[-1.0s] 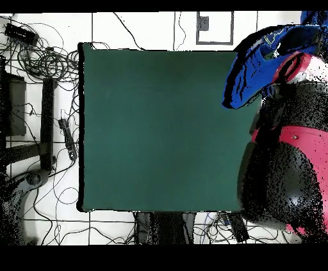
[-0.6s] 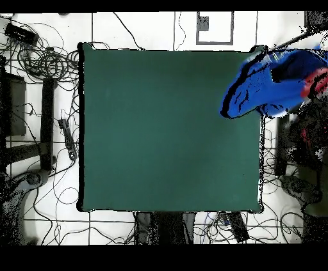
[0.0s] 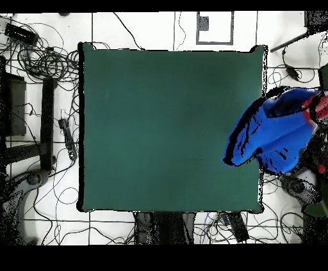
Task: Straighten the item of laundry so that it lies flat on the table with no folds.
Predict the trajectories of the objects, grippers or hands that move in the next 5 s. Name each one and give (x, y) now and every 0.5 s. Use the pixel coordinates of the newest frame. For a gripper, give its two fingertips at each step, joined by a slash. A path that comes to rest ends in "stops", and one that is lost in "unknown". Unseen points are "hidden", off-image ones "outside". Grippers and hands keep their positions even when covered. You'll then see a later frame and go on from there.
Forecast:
blue printed T-shirt: (277, 129) (250, 89) (210, 106) (180, 100) (176, 106) (175, 107) (171, 113) (159, 112) (158, 112) (161, 111) (182, 114)
gripper: outside (289, 86)/(289, 86) (233, 82)/(233, 82) (193, 89)/(193, 89) (187, 96)/(187, 96) (190, 99)/(190, 99) (176, 106)/(176, 106) (165, 106)/(165, 106) (161, 106)/(161, 106) (160, 105)/(160, 105) (216, 106)/(222, 114)

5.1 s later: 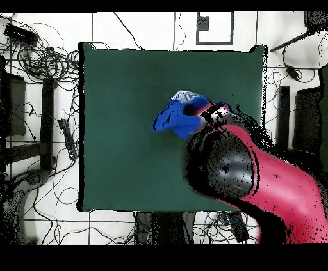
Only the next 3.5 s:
blue printed T-shirt: (184, 115) (194, 116) stops
gripper: (236, 109)/(243, 122) (293, 124)/(298, 139) (295, 124)/(300, 139) (316, 113)/(323, 129) (317, 122)/(326, 135) (308, 128)/(316, 141) (296, 138)/(304, 150) (284, 144)/(292, 154)

